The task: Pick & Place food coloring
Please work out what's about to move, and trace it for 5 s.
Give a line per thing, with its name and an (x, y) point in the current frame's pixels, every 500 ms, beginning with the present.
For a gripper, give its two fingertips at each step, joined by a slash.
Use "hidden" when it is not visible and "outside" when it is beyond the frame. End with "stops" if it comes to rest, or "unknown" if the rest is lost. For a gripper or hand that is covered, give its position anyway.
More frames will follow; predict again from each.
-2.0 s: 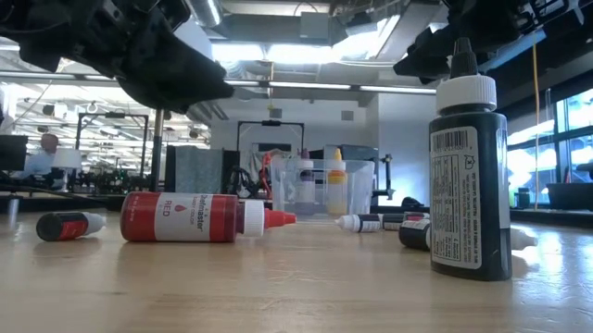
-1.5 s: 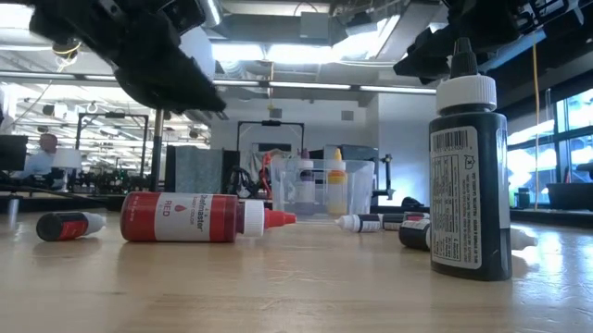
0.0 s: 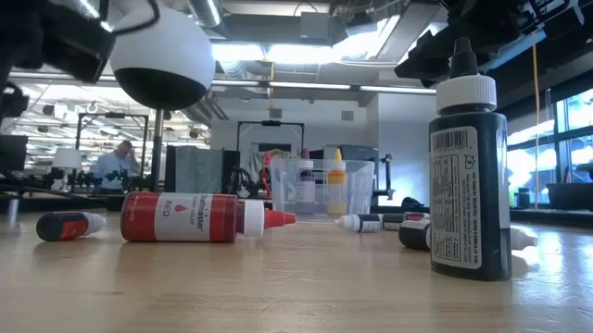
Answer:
small dark bottle with white cap: hidden hidden hidden hidden (51, 170) (202, 159) (322, 153) (322, 166) (322, 178) (327, 208) (328, 215)
robot's left gripper: outside outside outside outside (90, 161)/(88, 155) (299, 92)/(302, 90) (332, 165)/(335, 165) (333, 181)/(335, 180) (333, 181)/(336, 180) (328, 104)/(330, 98) (288, 49)/(283, 37)
robot's right gripper: (421, 53)/(396, 72) (421, 53)/(396, 72) (413, 64)/(393, 79) (413, 64)/(393, 79) (402, 93)/(395, 104) (419, 129)/(416, 138) (419, 130)/(416, 138) (421, 131)/(417, 139) (421, 131)/(417, 139) (418, 148)/(415, 151) (420, 203)/(417, 198)

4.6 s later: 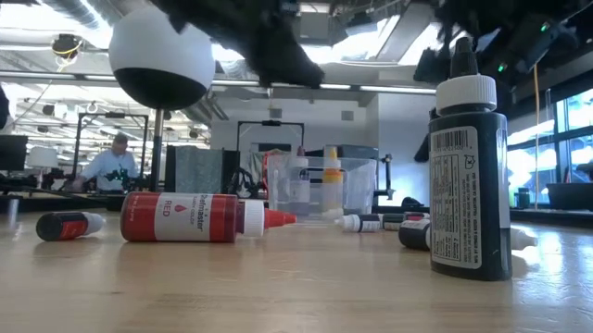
small pink-label bottle: (421, 219) (421, 219) (421, 219) (423, 219) (397, 159) (342, 144) (327, 169) (327, 188) (329, 204) (329, 213) (329, 213)
robot's left gripper: (320, 85)/(321, 77) (281, 48)/(275, 35) (262, 60)/(250, 46) (248, 86)/(236, 70) (203, 145)/(194, 130) (173, 143)/(160, 120) (171, 151)/(154, 119) (151, 149)/(129, 112) (114, 178)/(108, 153) (110, 164)/(112, 146) (86, 208)/(94, 207)
robot's right gripper: (418, 163)/(415, 163) (420, 209)/(416, 204) (420, 228)/(417, 225) (422, 227)/(420, 225) (402, 167)/(403, 167) (327, 135)/(327, 136) (326, 180)/(325, 180) stops

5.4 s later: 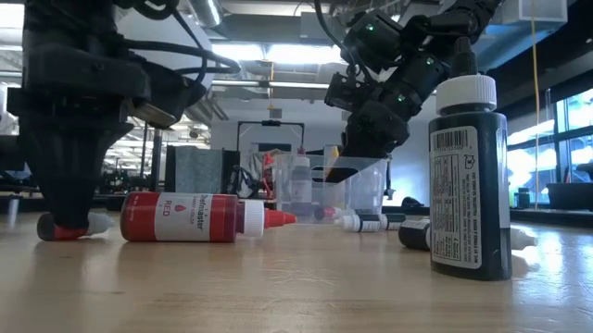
small red-label bottle: (73, 226) (77, 225) (109, 172) (233, 89) (306, 137) (322, 163) (323, 180) (323, 195) (323, 210) (322, 216) (322, 216)
clear plastic bin: (331, 190) (331, 190) (331, 190) (333, 190) (333, 190) (330, 190) (326, 189) (322, 189) (318, 189) stops
robot's left gripper: (68, 223)/(75, 226) (66, 224)/(66, 225) (85, 171)/(85, 168) (248, 75)/(249, 70) (318, 137)/(319, 134) (315, 179)/(316, 177) (317, 178)/(318, 175) (309, 184)/(311, 181) (317, 165)/(319, 160) (319, 125)/(320, 118) (317, 104)/(317, 96)
robot's right gripper: (328, 183)/(327, 183) (329, 183)/(327, 183) (333, 182)/(332, 182) (345, 102)/(343, 108) (400, 135)/(399, 138) (408, 129)/(407, 132) (438, 129)/(434, 136) (465, 171)/(460, 176) (467, 169)/(463, 178) (476, 178)/(465, 190) (491, 249)/(479, 245)

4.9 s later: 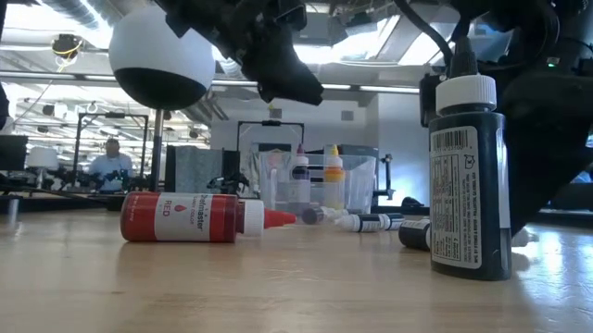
small blue-label bottle: (497, 239) hidden hidden hidden (353, 133) (343, 152) (334, 172) stops
robot's left gripper: (320, 101)/(320, 92) (273, 140)/(272, 132) (222, 147)/(216, 138) (166, 139)/(149, 127) (104, 124)/(70, 105) (108, 117)/(71, 97) (113, 118)/(76, 98) (113, 118)/(75, 98) (113, 119)/(75, 98) (114, 119)/(73, 97) (135, 113)/(87, 82)
robot's right gripper: (491, 246)/(478, 242) (493, 249)/(482, 244) (500, 238)/(492, 235) (449, 167)/(442, 163) (338, 134)/(335, 132) (337, 168)/(333, 168) (340, 176)/(337, 177) stops

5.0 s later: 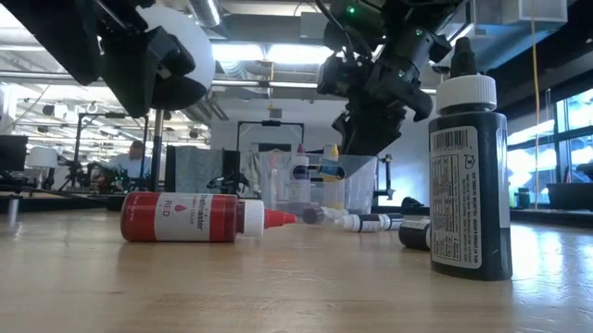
small red-label bottle: (322, 216) (320, 215) (304, 215) stops
small blue-label bottle: (335, 171) (337, 178) (337, 216) stops
small orange-label bottle: hidden hidden hidden hidden hidden hidden hidden (217, 36) (305, 101) (322, 168) (330, 175)
robot's left gripper: (135, 113)/(87, 82) (104, 105)/(33, 59) (81, 100)/outside outside outside outside outside (240, 38)/(232, 36) (314, 103)/(313, 102) (331, 168)/(331, 169) (333, 185)/(334, 186)
robot's right gripper: (342, 175)/(338, 176) (343, 175)/(339, 176) (344, 174)/(337, 176) (344, 174)/(337, 176) (344, 174)/(337, 176) (343, 173)/(337, 175) (329, 113)/(323, 121) (403, 74)/(391, 86) (434, 115)/(423, 126) (430, 113)/(418, 125) (430, 112)/(417, 125)

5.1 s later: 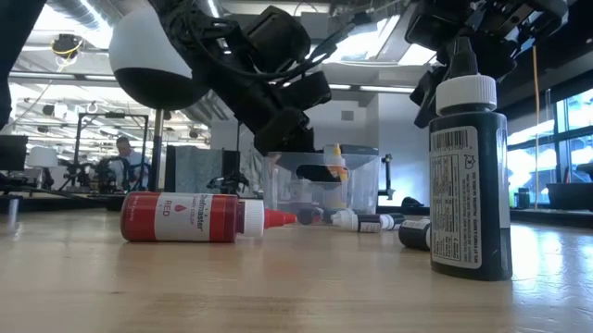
small orange-label bottle: (332, 177) (322, 213) (309, 215) stops
robot's left gripper: (333, 185)/(334, 186) (333, 184)/(334, 186) (322, 108)/(322, 103) (240, 104)/(240, 90) (221, 148)/(237, 136) (202, 158)/(230, 148) (193, 165)/(224, 156) (184, 200)/(217, 196) (189, 207)/(222, 203) (189, 220)/(213, 219) (193, 220)/(207, 220)

